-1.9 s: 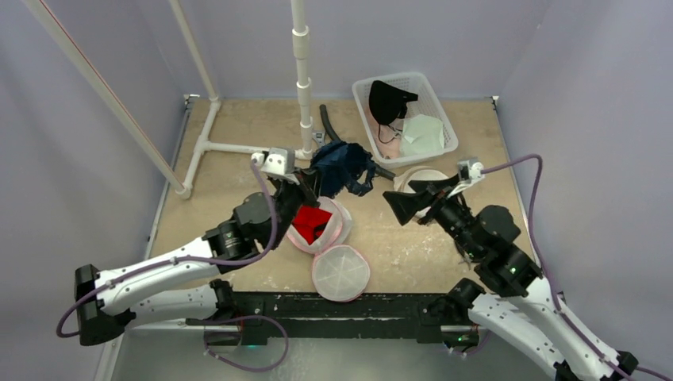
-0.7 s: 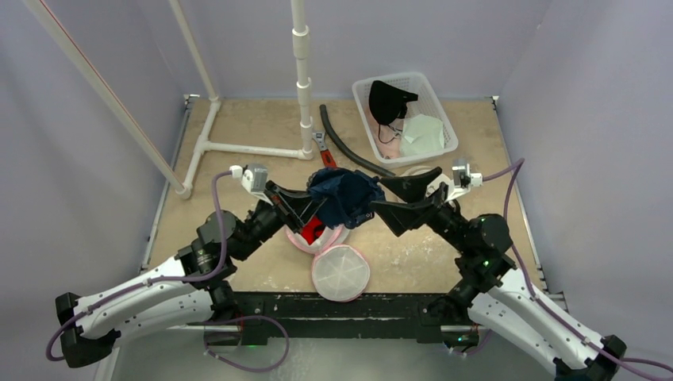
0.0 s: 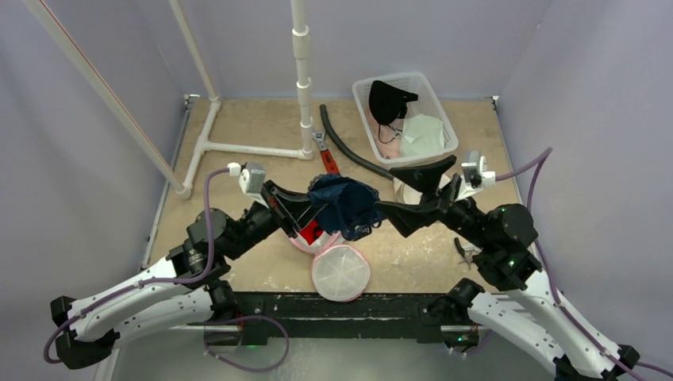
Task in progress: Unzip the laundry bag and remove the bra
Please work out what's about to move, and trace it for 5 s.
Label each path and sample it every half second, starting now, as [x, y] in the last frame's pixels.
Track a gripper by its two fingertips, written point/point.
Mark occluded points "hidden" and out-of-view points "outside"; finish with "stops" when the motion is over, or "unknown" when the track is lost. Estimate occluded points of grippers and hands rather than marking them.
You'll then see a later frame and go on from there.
navy blue bra: [346, 205] [350, 209] [353, 208] [366, 170] [393, 100] [390, 95] [391, 95] [393, 99] [397, 103] [403, 111] [404, 110]
robot's left gripper: [327, 197]/[328, 198] [334, 201]/[335, 202] [334, 199]/[335, 200] [292, 184]/[312, 195] [263, 200]/[281, 197] [266, 211]/[285, 206] [271, 214]/[292, 210] [271, 219]/[292, 214] [273, 220]/[295, 215] stops
robot's right gripper: [374, 199]/[388, 168] [361, 206]/[369, 183] [364, 195]/[364, 195] [384, 157]/[384, 157] [409, 96]/[410, 96] [405, 88]/[405, 88] [399, 90]/[399, 90] [398, 92]/[409, 99] [413, 62]/[427, 69] [393, 92]/[399, 95] [403, 80]/[411, 84]

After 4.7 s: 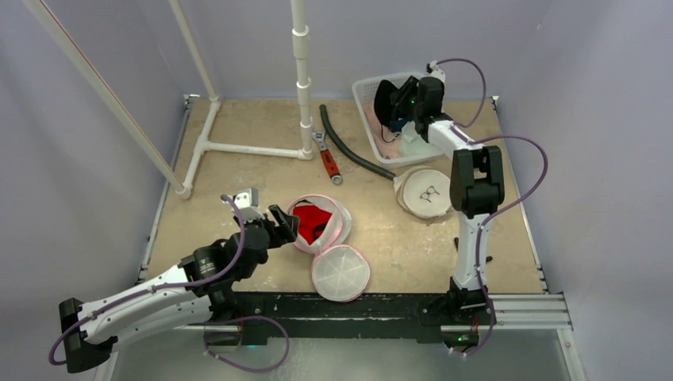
robot's left gripper: [276, 221]/[297, 217] [277, 221]/[298, 217] [275, 222]/[296, 218] [266, 222]/[287, 217] [259, 223]/[279, 217] [270, 241]/[287, 235] [284, 236]/[297, 230] [293, 233]/[293, 233] stops
robot's right gripper: [393, 94]/[401, 99] [411, 81]/[411, 82] [396, 100]/[398, 100] [388, 88]/[398, 93] [342, 116]/[353, 115] [308, 212]/[317, 206] [314, 212]/[324, 206] [315, 213]/[327, 207] [295, 224]/[313, 213] [287, 219]/[309, 209] [301, 221]/[313, 216]

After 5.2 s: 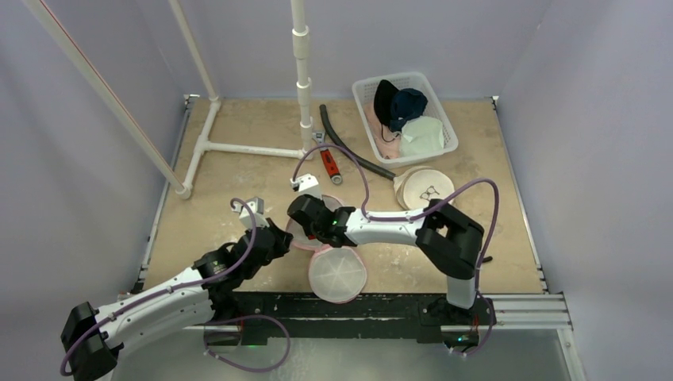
red bra with black straps: [307, 223] [309, 222] [320, 215] [335, 209] [340, 199] [342, 189] [346, 183] [350, 177] [346, 172] [335, 162] [331, 161]
robot's left gripper: [290, 235]/[290, 234] [291, 236]/[291, 235] [291, 237]/[292, 236] [291, 234]/[292, 233] [279, 205]/[290, 202] [296, 181]/[313, 184] [332, 171]/[350, 180] [342, 171]/[357, 177] [347, 170]/[349, 170] [330, 155]/[331, 155] [313, 155]/[313, 156]
robot's right gripper: [309, 219]/[310, 218] [312, 208]/[312, 208] [322, 197]/[322, 197] [326, 184]/[326, 184] [337, 165]/[337, 165] [350, 148]/[350, 148] [352, 137]/[352, 137] [350, 138]/[350, 138] [349, 139]/[349, 139] [350, 156]/[374, 145] [382, 208]/[393, 165]

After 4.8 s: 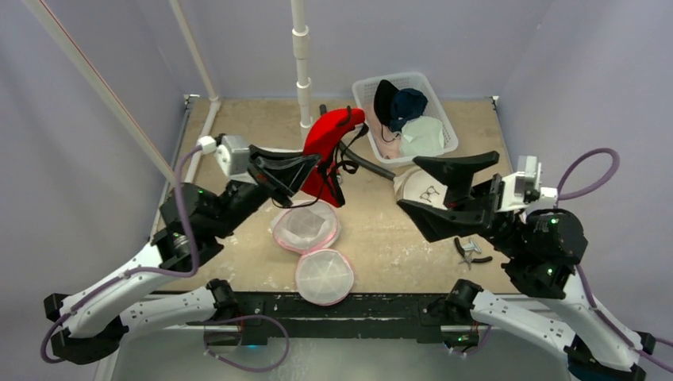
red bra with black straps: [330, 156] [331, 172] [329, 179] [319, 156] [310, 136] [312, 131] [317, 135] [315, 145] [313, 156] [332, 152] [346, 153]
robot's left gripper: [319, 152]/[320, 153] [299, 167]/[300, 168] [314, 138]/[315, 139] [308, 143]/[309, 143] [301, 124]/[301, 124] [304, 126]/[305, 126] [314, 137]/[315, 138] [313, 146]/[313, 147] [304, 159]/[304, 160] [329, 157]/[330, 158] [339, 154]/[339, 155]
robot's right gripper: [395, 196]/[410, 157] [375, 227]/[375, 180] [374, 206]/[382, 166] [355, 189]/[372, 167] [358, 189]/[368, 160] [347, 196]/[347, 162] [363, 190]/[368, 147] [360, 180]/[370, 137] [352, 191]/[351, 147] [346, 192]/[336, 151] [342, 189]/[330, 157]

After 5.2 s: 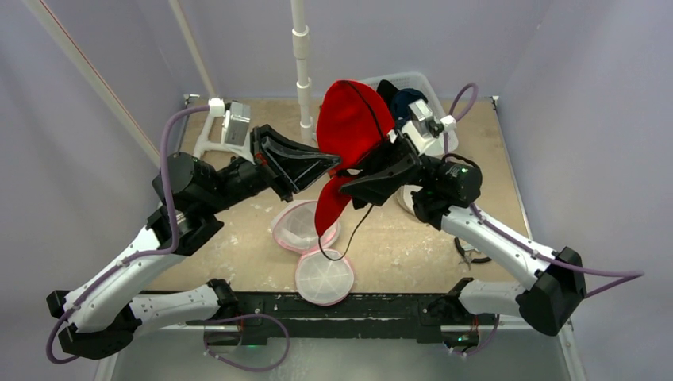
red bra with black straps: [349, 152] [345, 148] [349, 134] [375, 111] [407, 93] [403, 100] [400, 108] [398, 114] stops
robot's left gripper: [339, 154]/[340, 155] [331, 148]/[331, 149] [287, 148]/[305, 163] [205, 179]/[221, 173] [243, 194]/[263, 185] [258, 199]/[281, 191] [272, 199]/[296, 194] [277, 204]/[300, 200] [279, 206]/[302, 202] [282, 210]/[305, 206] [284, 212]/[306, 208]
robot's right gripper: [340, 186]/[329, 161] [331, 174]/[330, 174] [337, 144]/[337, 144] [360, 99]/[360, 99] [392, 78]/[392, 78] [385, 72]/[385, 72] [385, 108]/[386, 108] [391, 112]/[407, 114] [403, 111]/[424, 116] [412, 119]/[437, 126] [397, 108]/[403, 109]

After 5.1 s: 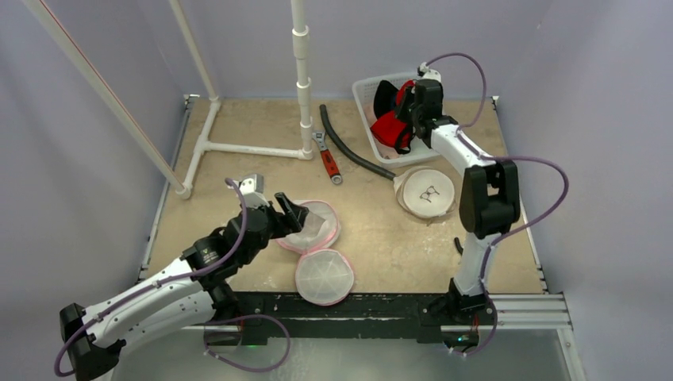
white mesh laundry bag with pink trim: [314, 252] [314, 252] [314, 252] [314, 252] [314, 252] [314, 252] [314, 252] [314, 251] [313, 248] [310, 241] [310, 235]
robot's left gripper: [284, 212]/[306, 208] [286, 214]/[308, 210] [288, 215]/[309, 211] [280, 218]/[302, 213] [266, 222]/[288, 217] [297, 240]/[315, 244] [325, 273]/[339, 289] [338, 284]/[348, 303] [334, 283]/[340, 291] [339, 282]/[339, 283] [355, 256]/[356, 257]
robot's right gripper: [397, 109]/[402, 110] [394, 117]/[399, 119] [392, 114]/[400, 117] [376, 77]/[397, 78] [348, 218]/[360, 211] [346, 254]/[359, 249] [356, 248]/[369, 247] [371, 236]/[387, 239] [371, 234]/[387, 237] [373, 232]/[393, 235] [382, 227]/[400, 229]

